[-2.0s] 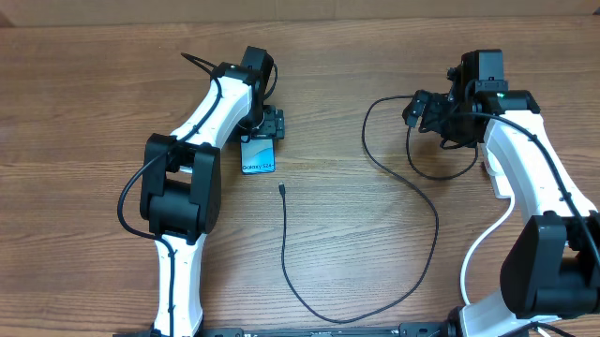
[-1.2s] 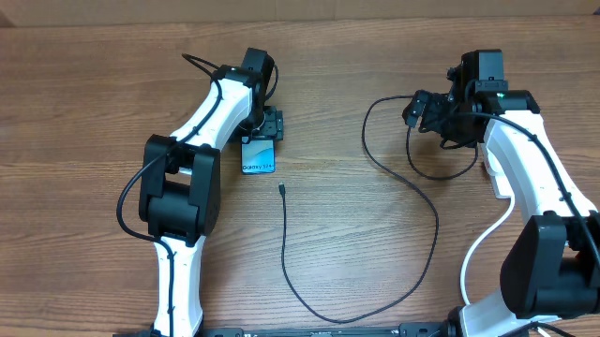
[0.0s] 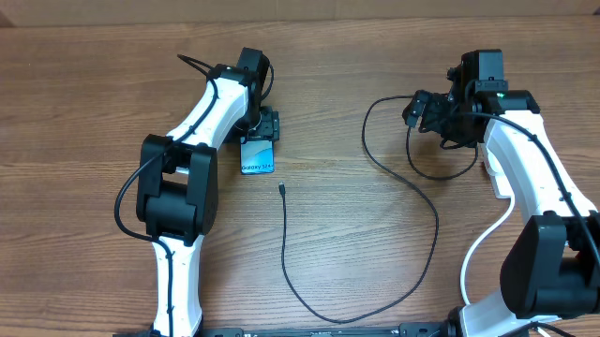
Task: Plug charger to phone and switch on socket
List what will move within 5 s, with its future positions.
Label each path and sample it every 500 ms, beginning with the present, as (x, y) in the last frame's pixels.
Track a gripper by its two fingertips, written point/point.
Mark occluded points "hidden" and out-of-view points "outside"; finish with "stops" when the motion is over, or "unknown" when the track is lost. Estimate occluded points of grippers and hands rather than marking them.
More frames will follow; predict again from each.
blue Galaxy smartphone: (257, 143) (256, 143) (254, 147) (251, 153) (250, 154) (252, 153) (253, 152) (256, 151) (260, 151) stops
robot's left gripper: (237, 143)/(269, 140) (240, 143)/(267, 140) (238, 147)/(265, 144) (236, 152)/(264, 148) (236, 153)/(263, 150) (239, 153)/(266, 149) (242, 155)/(268, 150) (241, 147)/(269, 142) (248, 149)/(276, 144) stops
robot's right gripper: (407, 115)/(446, 130) (407, 115)/(446, 130) (407, 115)/(446, 130) (407, 115)/(446, 130) (396, 120)/(433, 136) (383, 120)/(415, 137) (321, 146)/(352, 151) (297, 155)/(315, 158) (277, 167)/(289, 168) (270, 165)/(283, 166) (266, 164)/(279, 166)

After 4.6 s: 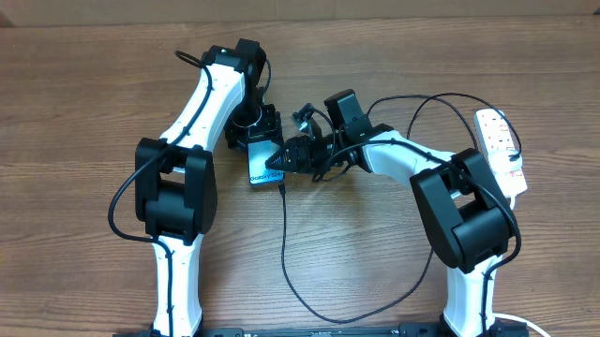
blue Galaxy smartphone: (263, 153) (264, 153) (264, 152) (264, 152) (264, 155) (267, 146) (270, 124) (268, 111) (264, 103) (262, 100) (262, 98)
robot's left gripper: (251, 150)/(278, 145) (252, 150)/(279, 145) (252, 150)/(279, 144) (252, 150)/(279, 144) (248, 148)/(285, 141) (243, 142)/(280, 129) (250, 122)/(268, 106) (265, 104)/(274, 93) (269, 91)/(271, 85) (270, 90)/(272, 85) (276, 91)/(277, 88)
robot's right gripper: (269, 165)/(282, 167) (267, 165)/(279, 168) (265, 166)/(274, 168) (266, 170)/(270, 171) (269, 170)/(269, 170) (268, 167)/(268, 167) (283, 146)/(283, 146) (272, 130)/(272, 130) (270, 125)/(270, 125) stops

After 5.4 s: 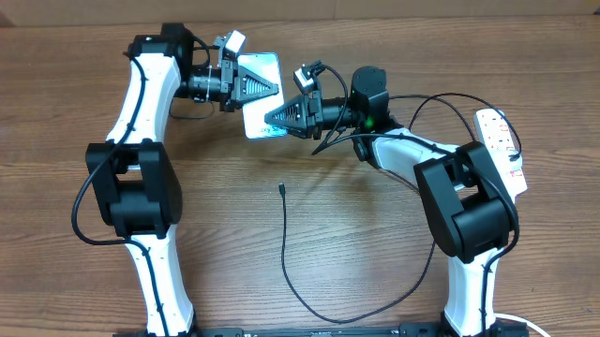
blue Galaxy smartphone: (262, 95) (271, 109) (252, 116) (246, 128) (257, 151) (263, 158) (276, 161) (283, 161) (285, 160) (278, 158) (273, 155)
robot's left gripper: (279, 90)/(279, 90) (283, 107)/(283, 107) (255, 116)/(255, 116) (259, 127)/(259, 127) (274, 148)/(274, 148) (278, 153)/(278, 153) (291, 156)/(291, 156) (302, 159)/(302, 159) (299, 154)/(299, 154) (290, 149)/(290, 148) (287, 152)/(287, 152)
robot's right gripper: (266, 118)/(267, 122) (265, 120)/(272, 136) (289, 136)/(302, 157) (305, 154)/(317, 163) (336, 153)/(336, 153) (311, 158)/(332, 163) (311, 159)/(334, 165) (311, 176)/(327, 179) (308, 182)/(324, 184) (305, 185)/(320, 188) (299, 183)/(309, 185)

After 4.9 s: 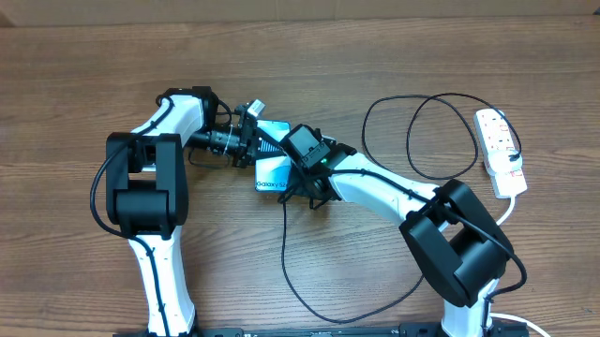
blue Galaxy smartphone: (273, 155) (271, 155) (272, 155) (257, 136) (239, 130) stops
robot's left gripper: (287, 152)/(287, 152) (286, 152)/(286, 152) (286, 152)/(286, 152) (263, 128)/(263, 128) (250, 124)/(250, 124) stops
robot's right gripper: (299, 184)/(310, 187) (303, 180)/(310, 182) (300, 183)/(308, 185) (297, 185)/(306, 187) (296, 186)/(302, 187) (293, 192)/(299, 192) (290, 198)/(295, 198) (292, 193)/(292, 193) (284, 189)/(284, 189) (281, 192)/(288, 191) (281, 195)/(286, 194)

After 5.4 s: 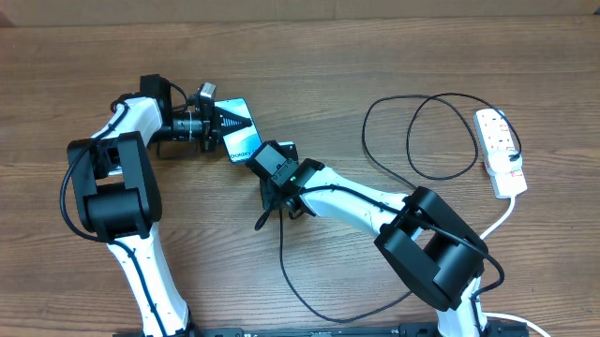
blue Galaxy smartphone: (238, 130) (238, 128) (238, 121) (238, 107) (243, 94) (254, 96) (260, 96) (260, 95) (260, 94) (260, 92) (260, 87)
black charger cable: (401, 198) (402, 198) (402, 195) (400, 192) (400, 190) (401, 186) (401, 184) stops
robot's left gripper: (249, 124)/(249, 124) (249, 124)/(249, 124) (249, 111)/(249, 111) (247, 98)/(247, 98) (265, 88)/(265, 87) (268, 88)/(268, 88) (273, 89)/(273, 89) (273, 89)/(273, 88) (273, 88)/(273, 88) (273, 87)/(273, 87) (273, 80)/(273, 80)
robot's right gripper: (280, 192)/(281, 192) (281, 190)/(281, 190) (287, 175)/(287, 175) (266, 181)/(266, 181) (260, 167)/(260, 167) (278, 148)/(278, 148) (278, 145)/(278, 145) (278, 141)/(278, 141) (278, 141)/(278, 141) (270, 141)/(270, 141) (269, 135)/(269, 135)

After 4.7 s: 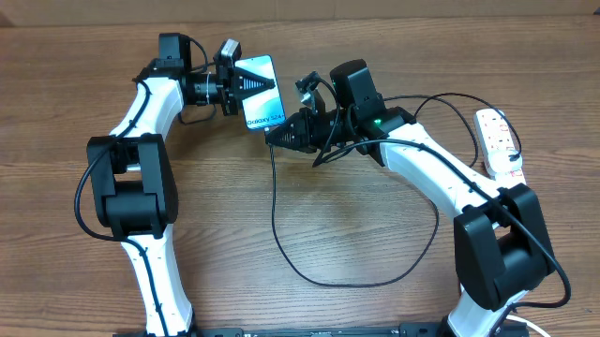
blue Galaxy smartphone: (260, 92) (260, 86) (261, 85) (261, 84) (261, 84) (261, 84) (261, 84) (265, 84) (269, 85) stops
robot's left gripper: (273, 84)/(273, 84) (273, 80)/(273, 80) (273, 78)/(273, 78) (273, 78)/(273, 78) (273, 78)/(273, 78) (273, 78)/(273, 78) (273, 78)/(273, 78) (279, 79)/(279, 79) (283, 80)/(283, 80) stops
robot's right gripper: (271, 140)/(271, 140) (268, 134)/(268, 134) (270, 131)/(270, 131) (270, 131)/(270, 131) (271, 130)/(271, 130) (271, 129)/(271, 129) (271, 128)/(271, 128) (273, 129)/(273, 129) (285, 125)/(285, 125) (286, 134)/(286, 134) (286, 135)/(286, 135)

